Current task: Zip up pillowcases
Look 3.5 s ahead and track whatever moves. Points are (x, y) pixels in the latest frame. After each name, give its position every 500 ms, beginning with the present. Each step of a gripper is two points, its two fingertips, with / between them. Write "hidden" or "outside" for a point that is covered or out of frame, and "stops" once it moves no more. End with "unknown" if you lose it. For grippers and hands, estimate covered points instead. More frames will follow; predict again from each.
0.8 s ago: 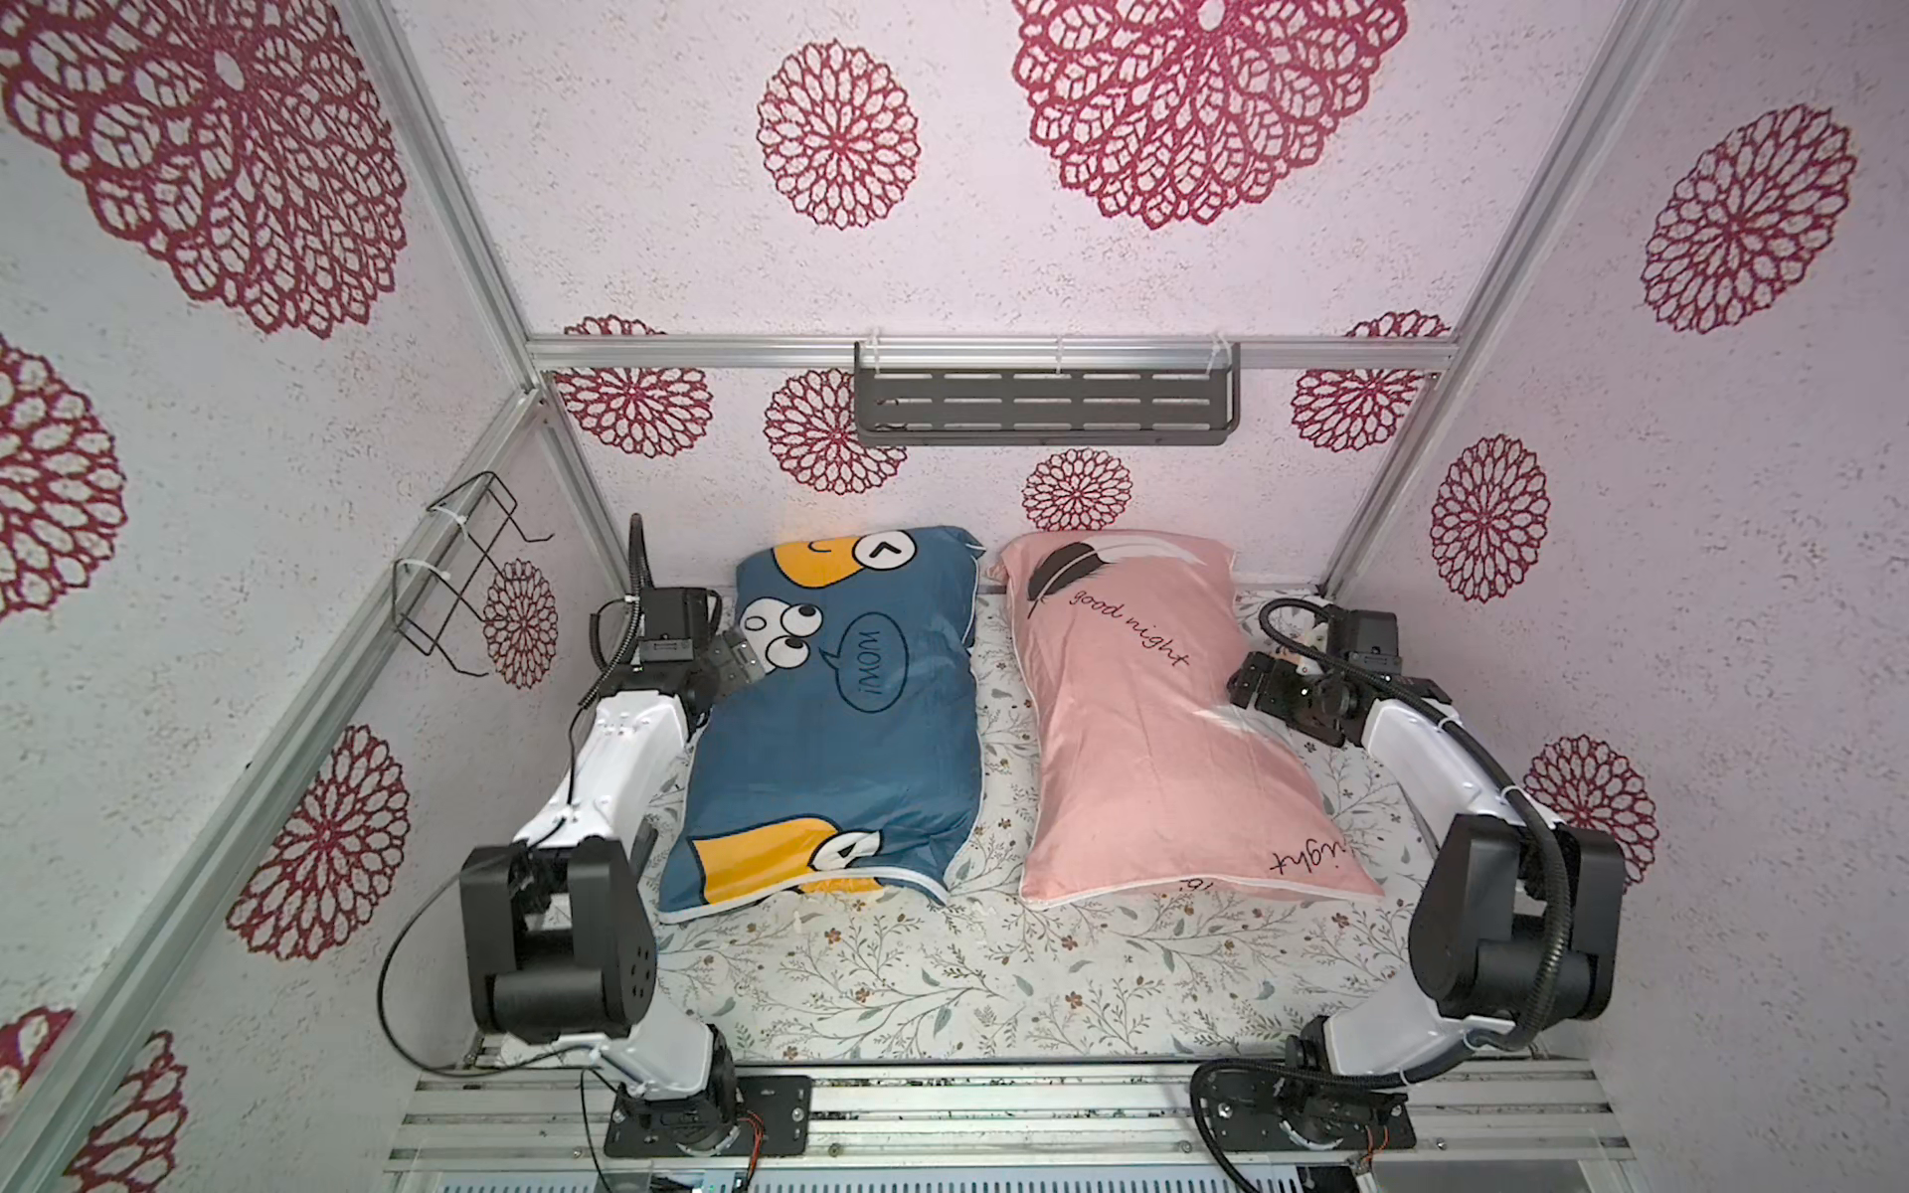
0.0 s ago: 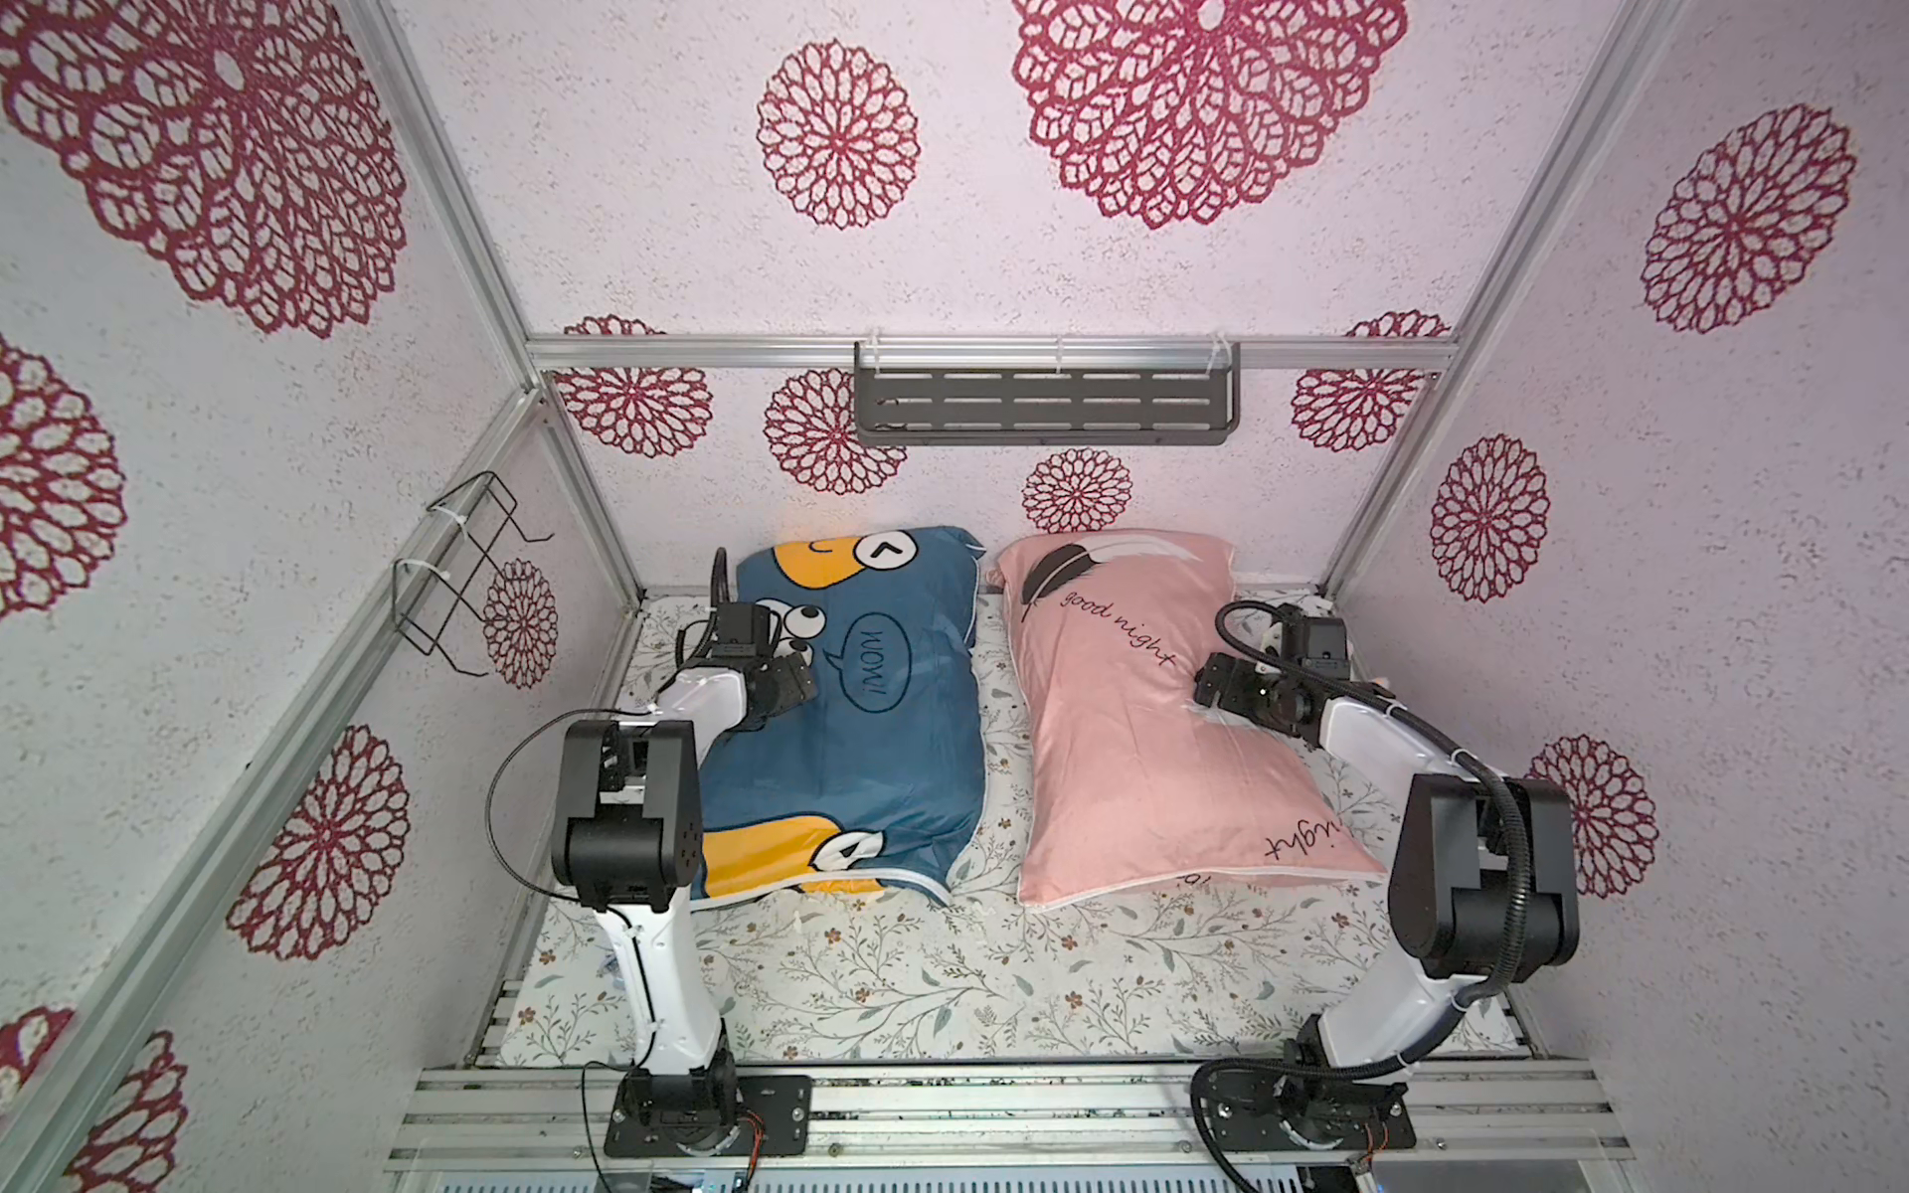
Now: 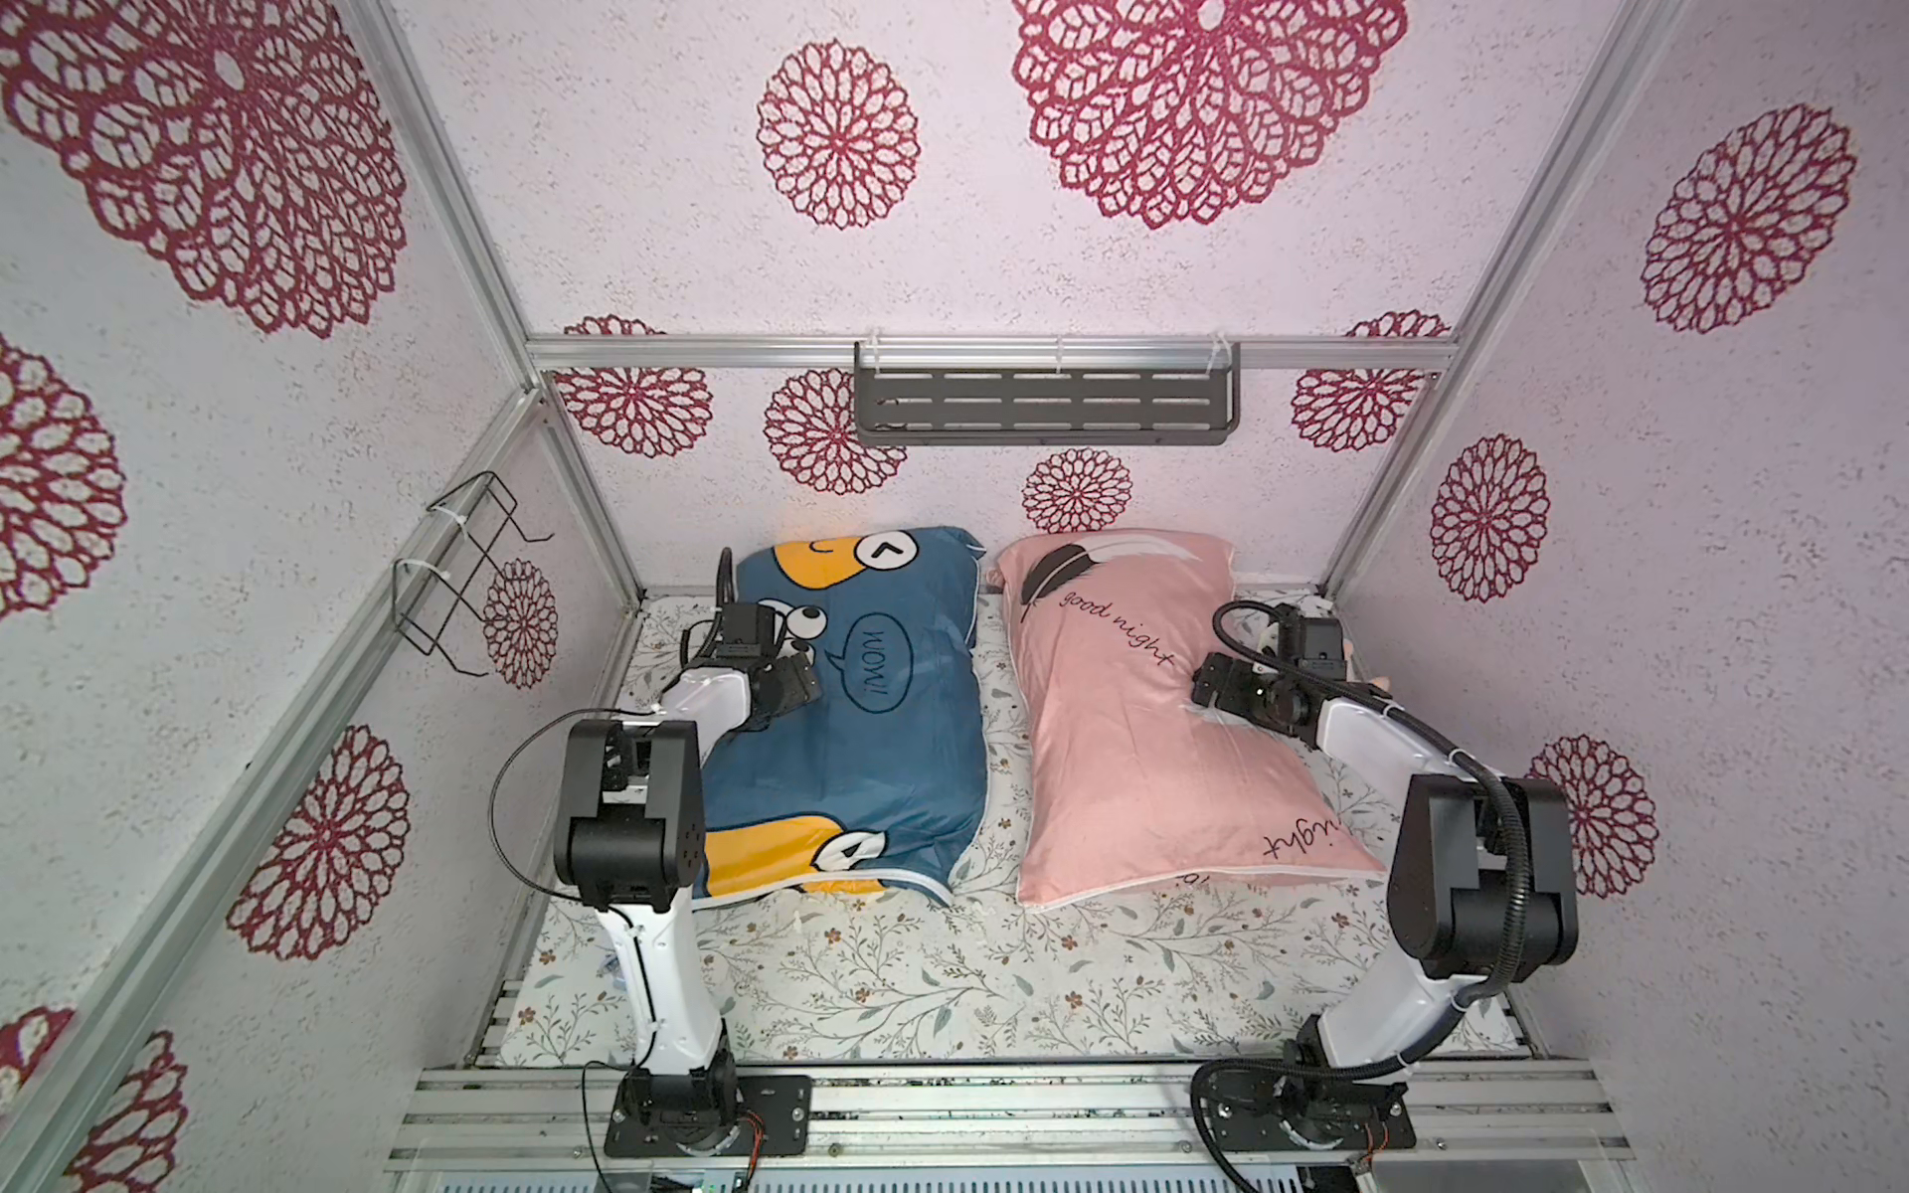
robot's left gripper: (749, 713)/(808, 684) (789, 714)/(851, 690) (806, 702)/(870, 687) (738, 628)/(818, 620) (658, 782)/(733, 761) (646, 743)/(721, 721) stops
robot's right gripper: (1192, 679)/(1254, 701) (1141, 676)/(1201, 692) (1120, 673)/(1184, 679) (1194, 663)/(1274, 667) (1237, 748)/(1316, 764) (1237, 739)/(1316, 754) stops

